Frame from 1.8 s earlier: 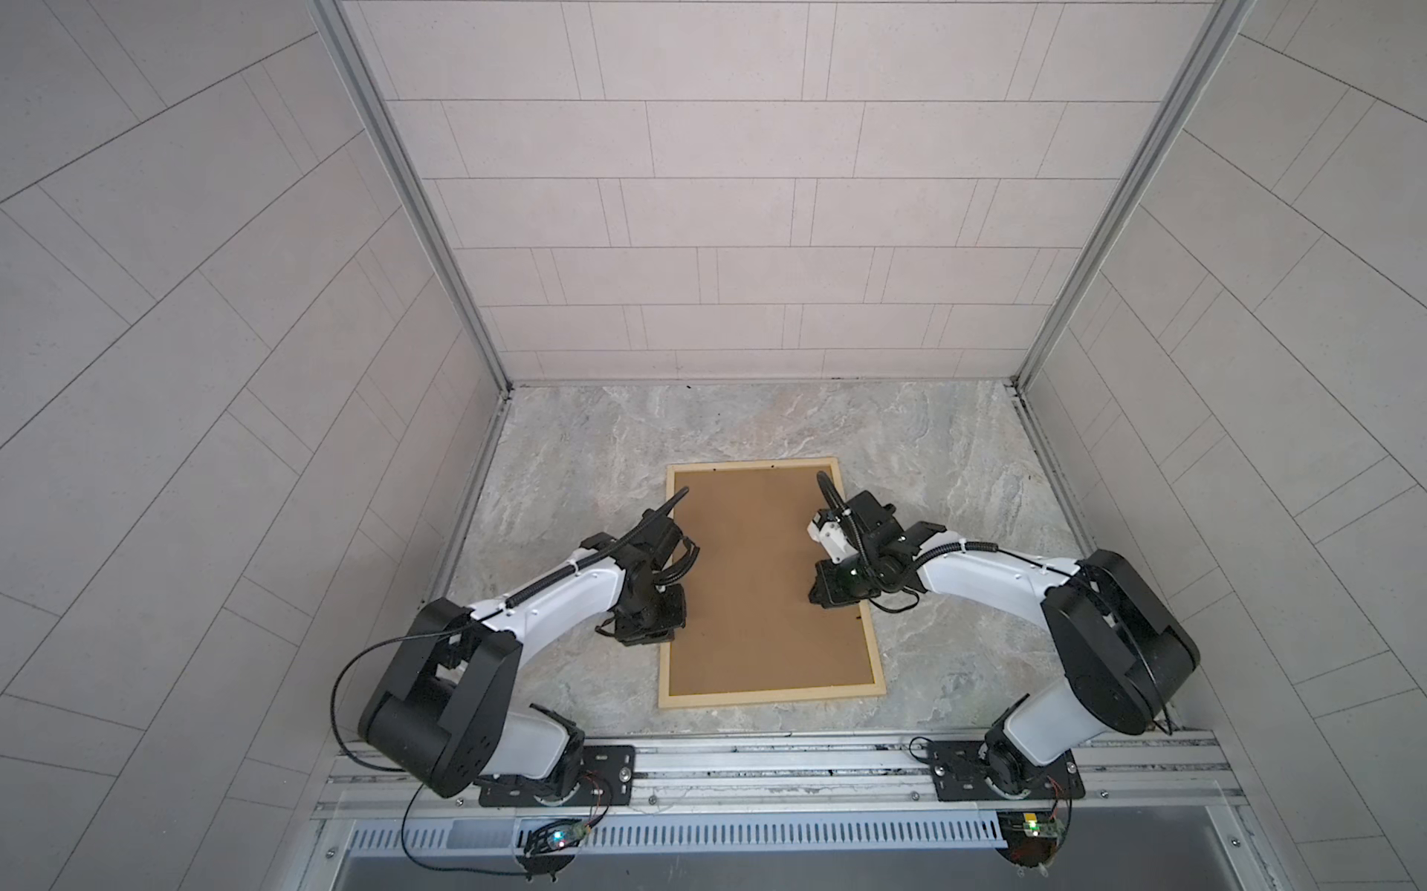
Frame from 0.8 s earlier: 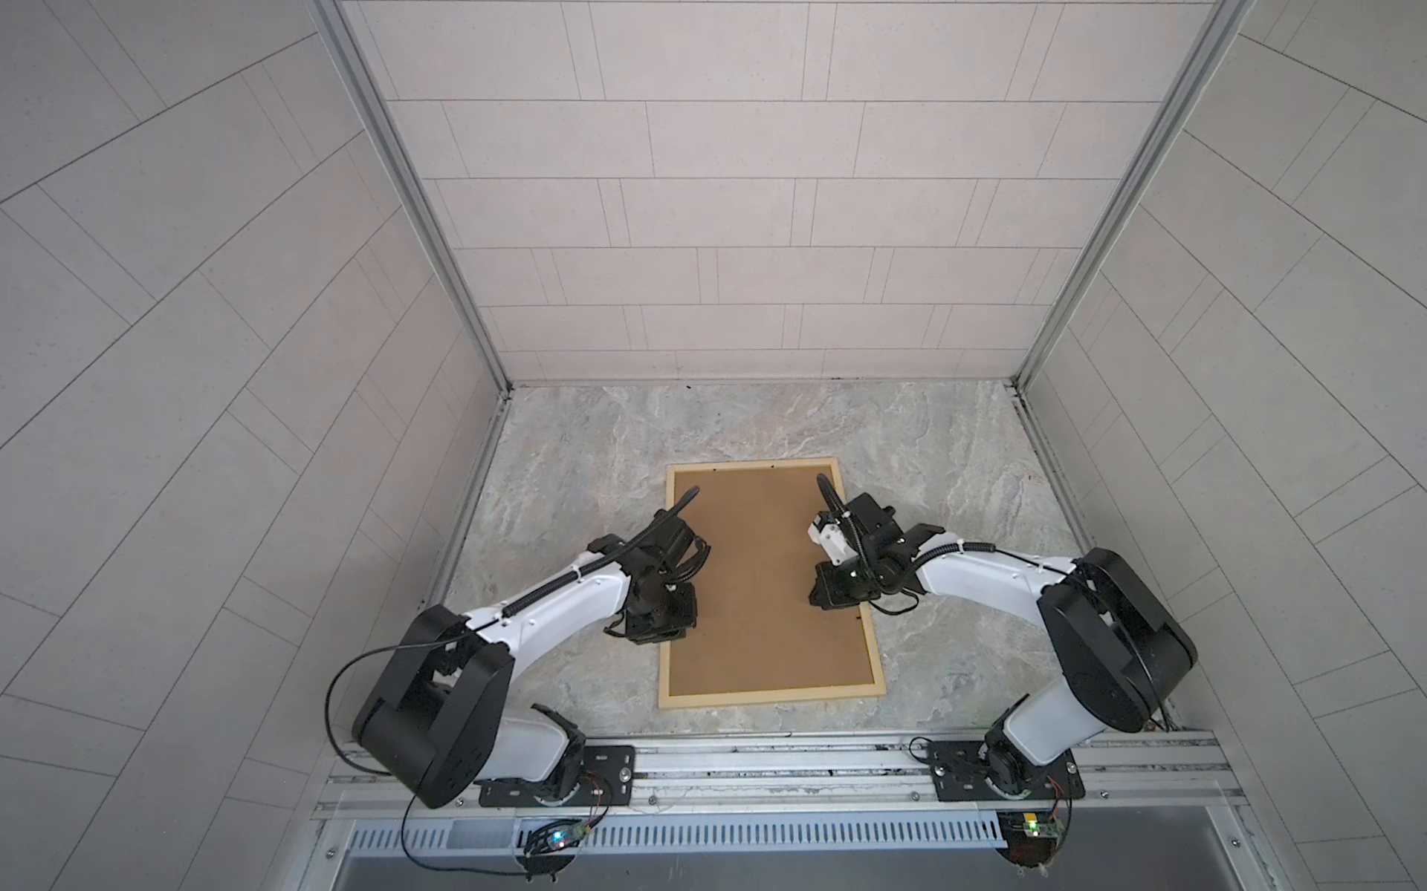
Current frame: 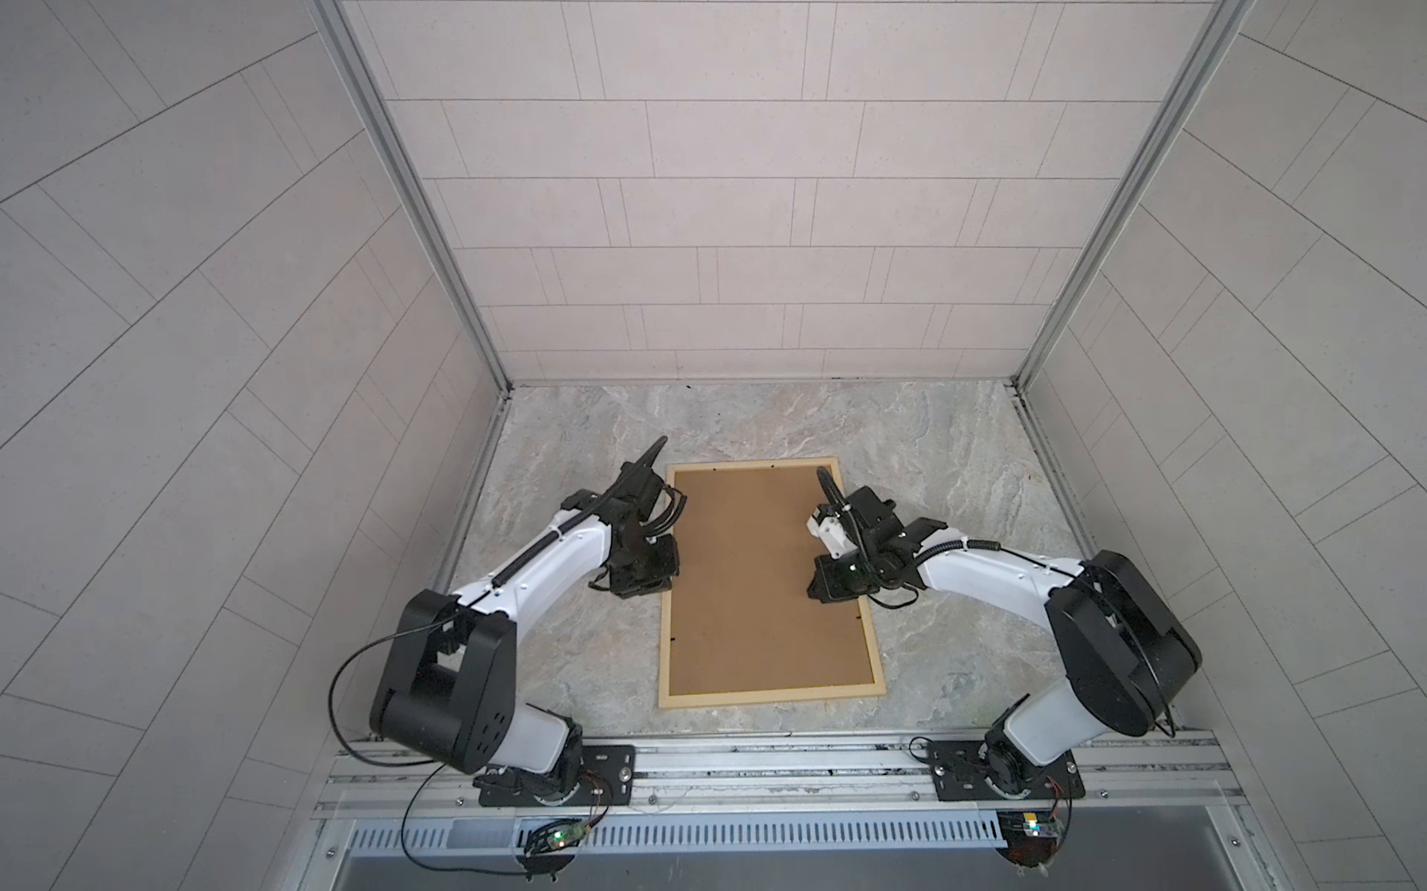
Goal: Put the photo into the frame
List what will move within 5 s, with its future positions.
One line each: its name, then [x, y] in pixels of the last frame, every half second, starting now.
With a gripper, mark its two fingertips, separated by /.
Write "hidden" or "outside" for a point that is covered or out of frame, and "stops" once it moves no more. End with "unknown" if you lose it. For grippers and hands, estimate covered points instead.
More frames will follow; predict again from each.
left gripper: [662, 590]/[667, 586] [664, 568]/[669, 564] [665, 566]/[670, 562] [666, 564]/[671, 560] [669, 564]/[673, 559] [671, 564]/[676, 559] [673, 566]/[678, 561] [664, 537]/[669, 532] [670, 509]/[674, 505] [685, 523]/[690, 519] [691, 552]/[696, 547]
right gripper: [809, 593]/[814, 599] [818, 557]/[823, 564] [820, 560]/[825, 567] [822, 563]/[827, 570] [823, 566]/[827, 572] [823, 566]/[827, 572] [823, 566]/[827, 572] [823, 541]/[827, 548] [841, 474]/[846, 481] [804, 431]/[809, 436] [790, 433]/[794, 437]

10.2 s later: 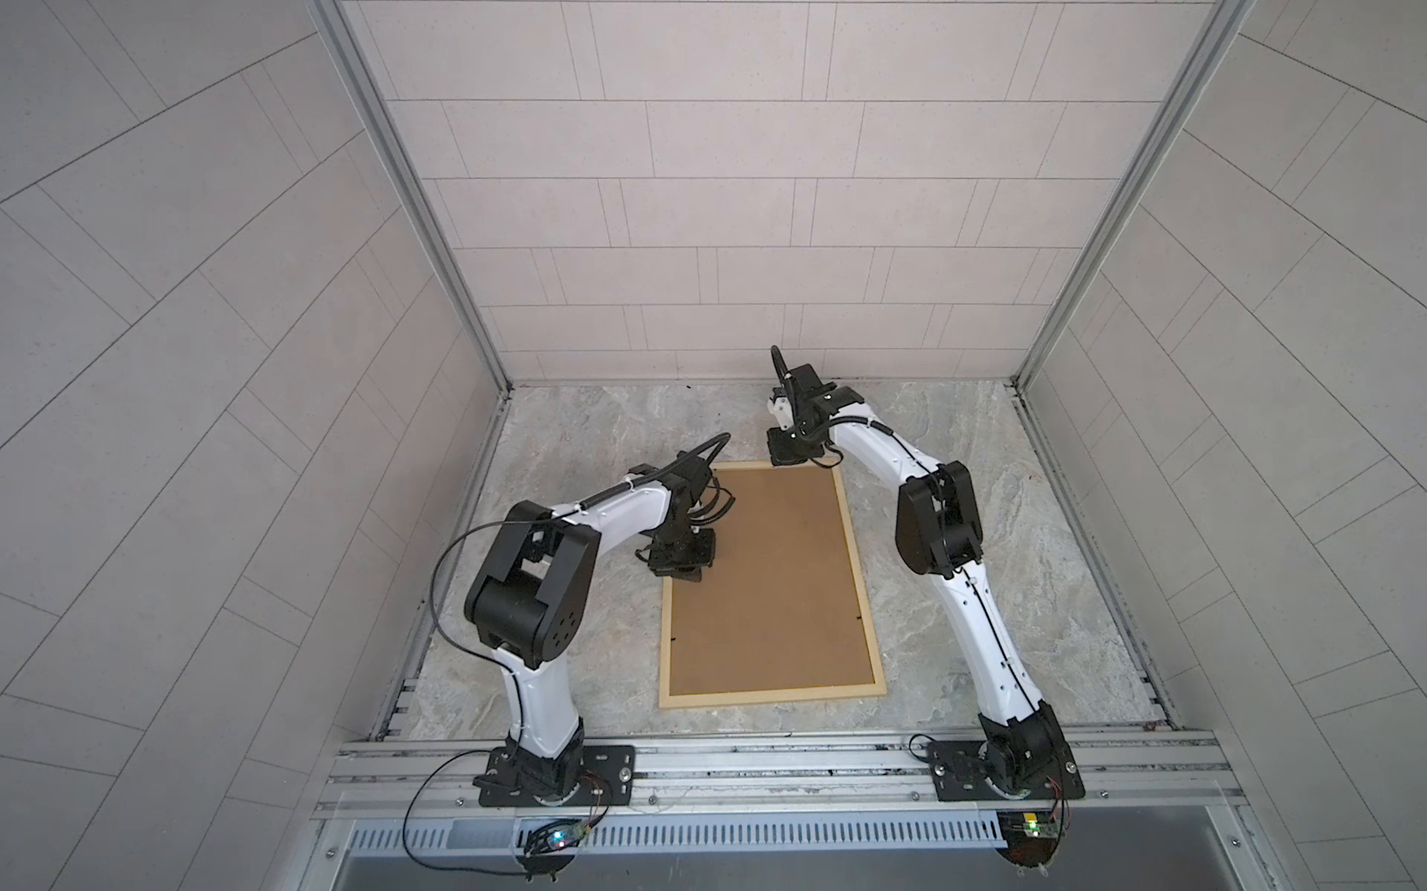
left gripper: [691, 581]/[696, 577] [691, 581]/[696, 577] [691, 581]/[696, 577] [691, 581]/[696, 577] [691, 581]/[696, 577] [691, 581]/[696, 577] [691, 581]/[696, 577] [691, 581]/[696, 577] [691, 581]/[696, 577] [692, 569]/[696, 565] [696, 509]/[700, 504]

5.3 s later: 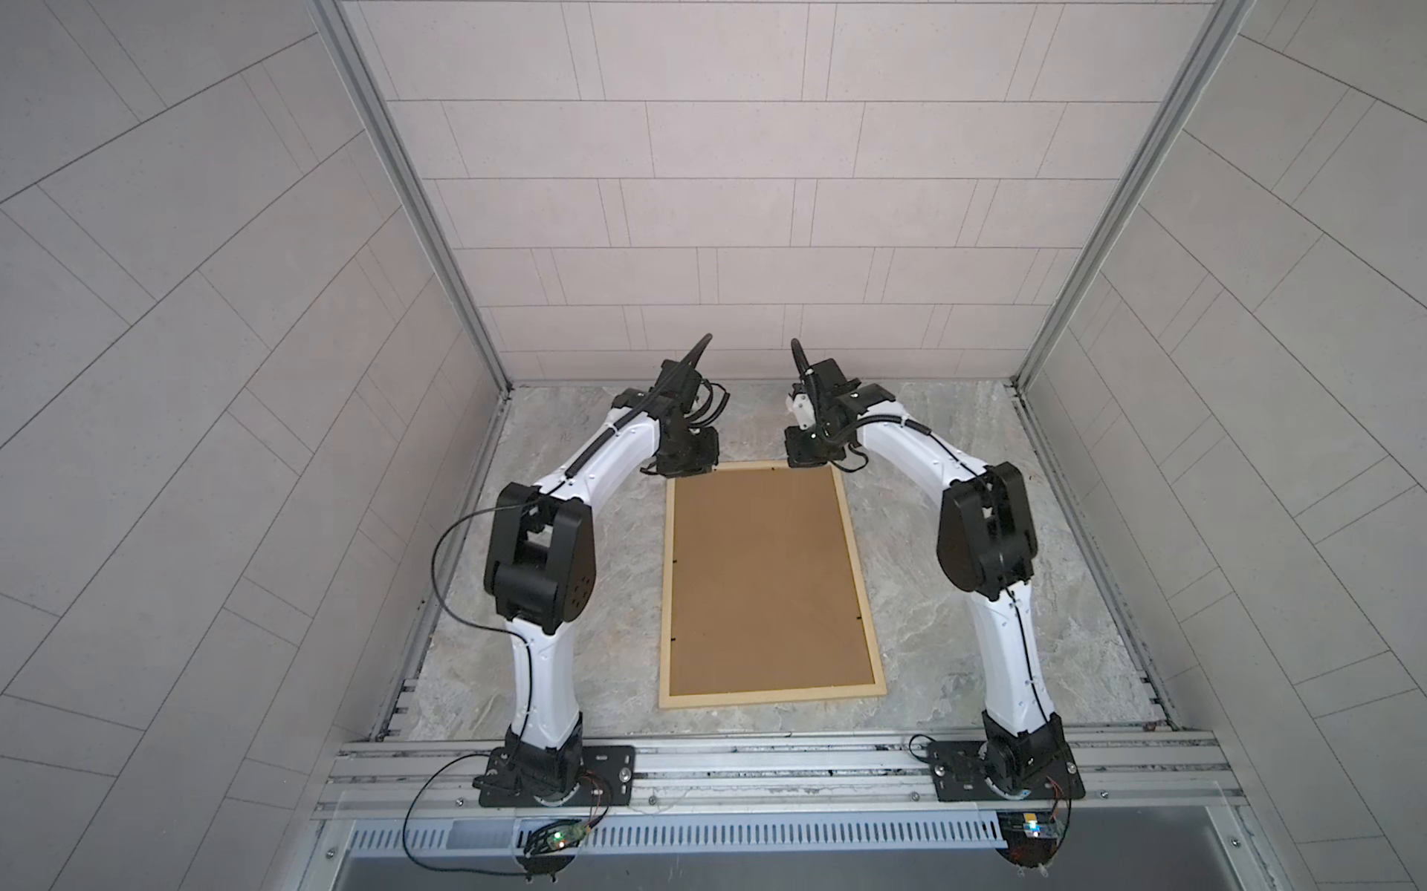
left gripper: [698, 472]/[702, 468] [711, 461]/[715, 459] [709, 462]/[713, 459] [707, 465]/[712, 463] [707, 468]/[711, 466] [707, 470]/[711, 468] [709, 470]/[713, 468] [709, 470]/[713, 468] [707, 470]/[711, 468] [686, 487]/[690, 484] [665, 504]/[670, 500]
right gripper: [789, 461]/[794, 466] [819, 504]/[824, 511] [813, 524]/[817, 530] [806, 525]/[811, 532] [796, 535]/[800, 541] [794, 535]/[798, 541] [792, 535]/[796, 541] [794, 532]/[798, 539] [798, 528]/[803, 535] [815, 532]/[823, 541] [831, 535]/[844, 546]

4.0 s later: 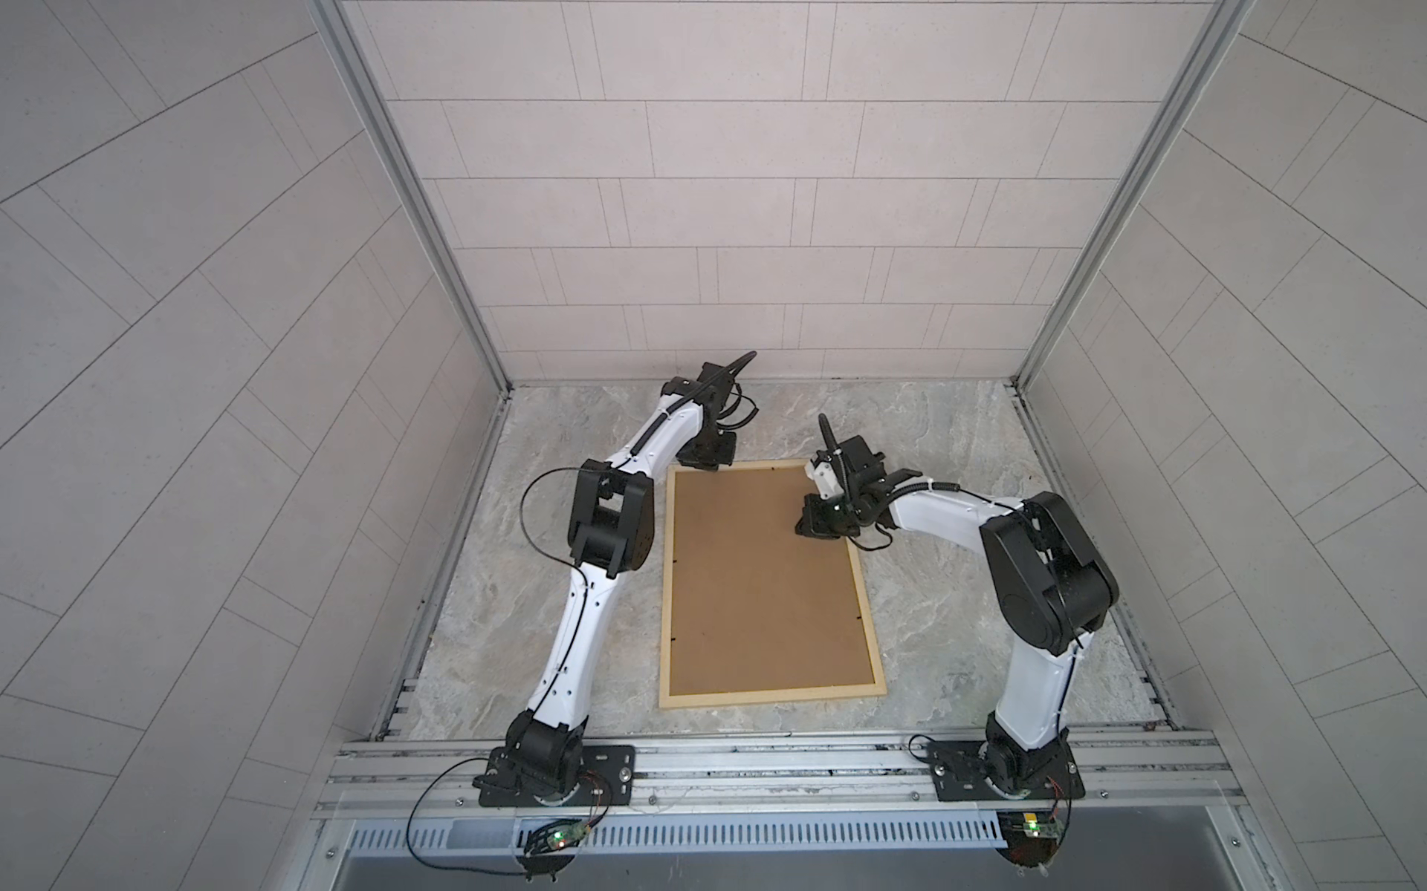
wooden picture frame with photo: [763, 575] [763, 577] [764, 579] [765, 581] [765, 581] [763, 581] [758, 579] [759, 566] [760, 553] [753, 539] [740, 523]
left gripper: [707, 470]/[711, 468] [686, 487]/[690, 484] [665, 504]/[670, 500] [644, 521]/[649, 517] [639, 581]/[643, 577] [651, 590]/[656, 586] [653, 589]/[657, 584] [661, 582]/[666, 578] [670, 575]/[674, 571] [680, 567]/[685, 562] [696, 559]/[705, 552]
right gripper: [798, 528]/[803, 535] [815, 532]/[823, 541] [831, 535]/[844, 546] [847, 539]/[865, 552] [845, 569]/[868, 580] [833, 574]/[862, 582] [825, 566]/[858, 580] [815, 547]/[843, 561] [805, 527]/[829, 542] [789, 502]/[809, 517] [771, 477]/[785, 490]

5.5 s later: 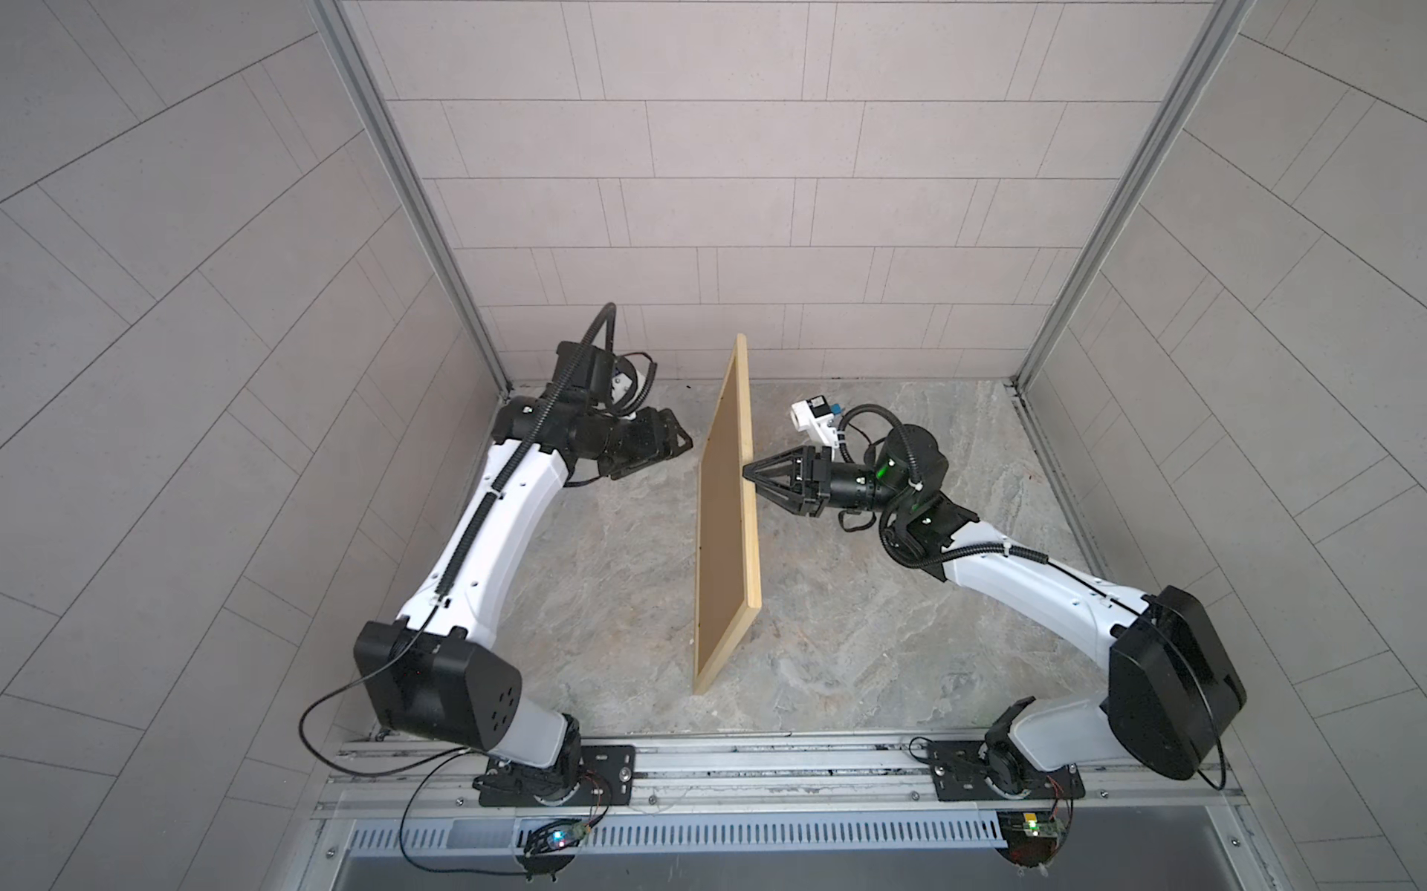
wooden picture frame with photo: [722, 519] [709, 519] [731, 515] [754, 511] [775, 511] [789, 530] [787, 546] stops
left gripper: [689, 450]/[691, 439] [713, 425]/[727, 410] [712, 437]/[725, 423] [710, 449]/[722, 435] [711, 464]/[722, 451] [712, 495]/[725, 483] [678, 532]/[701, 518] [624, 530]/[670, 512] [570, 529]/[639, 507] [537, 526]/[620, 502] [535, 523]/[620, 499]
right gripper: [740, 468]/[749, 477] [709, 481]/[720, 492] [764, 468]/[774, 479] [819, 456]/[827, 465] [863, 452]/[870, 461] [863, 478]/[872, 487] [869, 486]/[882, 494] [890, 498]/[920, 504] [911, 510]/[958, 513] [922, 513]/[980, 515] [921, 506]/[979, 508]

